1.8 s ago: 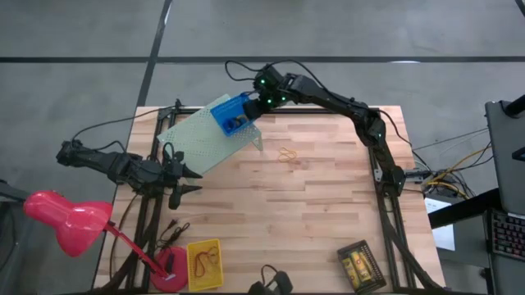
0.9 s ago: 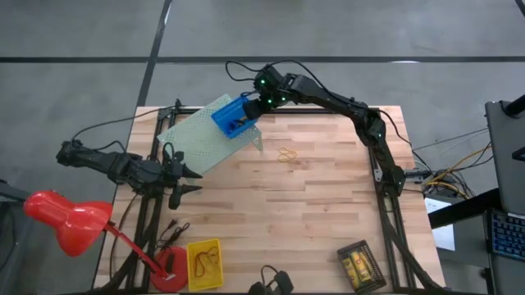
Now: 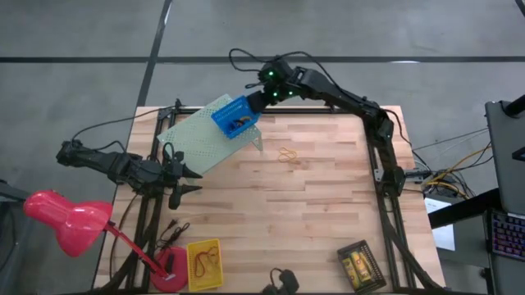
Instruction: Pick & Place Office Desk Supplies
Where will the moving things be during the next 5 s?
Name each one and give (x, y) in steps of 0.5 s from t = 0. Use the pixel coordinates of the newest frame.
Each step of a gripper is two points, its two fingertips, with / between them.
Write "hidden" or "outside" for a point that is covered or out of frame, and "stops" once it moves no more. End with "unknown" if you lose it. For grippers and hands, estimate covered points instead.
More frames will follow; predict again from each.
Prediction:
robot's left gripper: (202, 178)/(202, 188) (202, 178)/(202, 188) (202, 178)/(202, 188) (202, 178)/(202, 188) (202, 178)/(202, 188) (202, 178)/(202, 188) (202, 178)/(202, 188) (202, 178)/(202, 188) (204, 172)/(203, 181) (206, 157)/(208, 168) (210, 132)/(217, 132)
robot's right gripper: (253, 104)/(256, 103) (263, 93)/(265, 91) (294, 105)/(296, 103) (325, 141)/(325, 138) (332, 159)/(332, 154) (333, 165)/(331, 160) stops

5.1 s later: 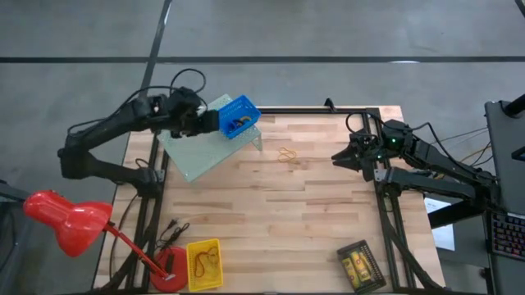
blue plastic basket: (236, 116) (236, 116) (236, 116) (236, 116) (236, 116) (237, 117) (239, 120) (236, 121) (231, 120) (225, 118) (227, 118)
robot's left gripper: (209, 130)/(216, 129) (213, 131)/(221, 128) (214, 130)/(222, 125) (217, 129)/(223, 125) (217, 130)/(222, 127) (219, 129)/(221, 127) (219, 127)/(220, 127) (216, 119)/(217, 119) (213, 110)/(214, 110) (212, 108)/(212, 109) (217, 106)/(218, 106)

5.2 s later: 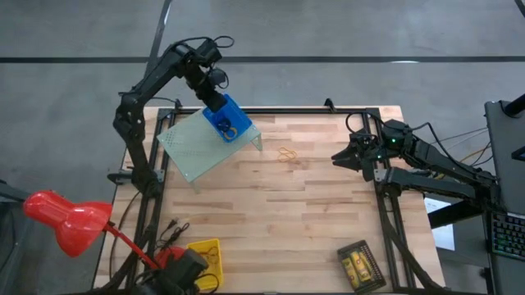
robot's left gripper: (215, 107)/(216, 107) (216, 113)/(217, 114) (214, 109)/(219, 114) (212, 88)/(219, 95) (232, 93)/(237, 105) (236, 125)/(238, 140) (200, 134)/(201, 149) (182, 133)/(182, 146) (191, 141)/(191, 154) (192, 143)/(192, 156) (193, 147)/(194, 159)

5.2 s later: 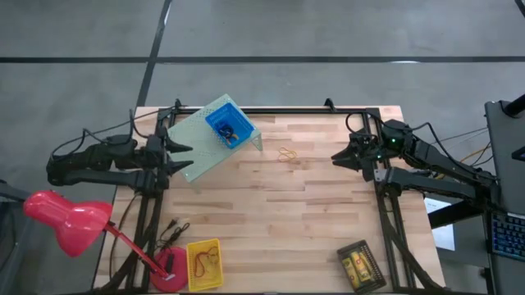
robot's right gripper: (332, 164)/(331, 160) (332, 164)/(331, 160) (332, 165)/(331, 162) (337, 177)/(334, 173) (334, 177)/(333, 171) (343, 195)/(341, 188) (353, 224)/(351, 218) (357, 247)/(354, 240) (353, 250)/(349, 240) (352, 249)/(348, 239) (348, 245)/(348, 244)

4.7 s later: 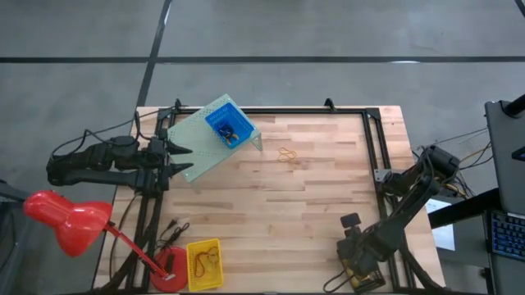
black basket with yellow batteries: (361, 266) (353, 267) (336, 258) (305, 239) (270, 217) (248, 203) (238, 207) (234, 207) stops
robot's right gripper: (350, 247)/(348, 240) (345, 245)/(345, 245) (330, 241)/(330, 241) (307, 227)/(307, 227) (279, 201)/(279, 200) (266, 195)/(266, 195) (253, 199)/(253, 199) (250, 202)/(250, 202) (249, 202)/(251, 201) (249, 203)/(254, 201) (258, 190)/(262, 187)

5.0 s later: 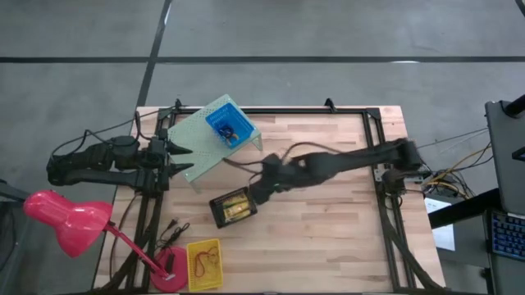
robot's left gripper: (193, 152)/(194, 164) (193, 152)/(194, 165) (193, 152)/(194, 165) (193, 152)/(194, 165) (193, 152)/(194, 165) (193, 152)/(194, 165) (195, 150)/(196, 160) (210, 162)/(212, 171) (228, 170)/(233, 178) (212, 199)/(222, 200) (205, 215)/(216, 212)
robot's right gripper: (258, 190)/(262, 187) (288, 163)/(290, 159) (319, 161)/(320, 157) (331, 164)/(331, 161) stops

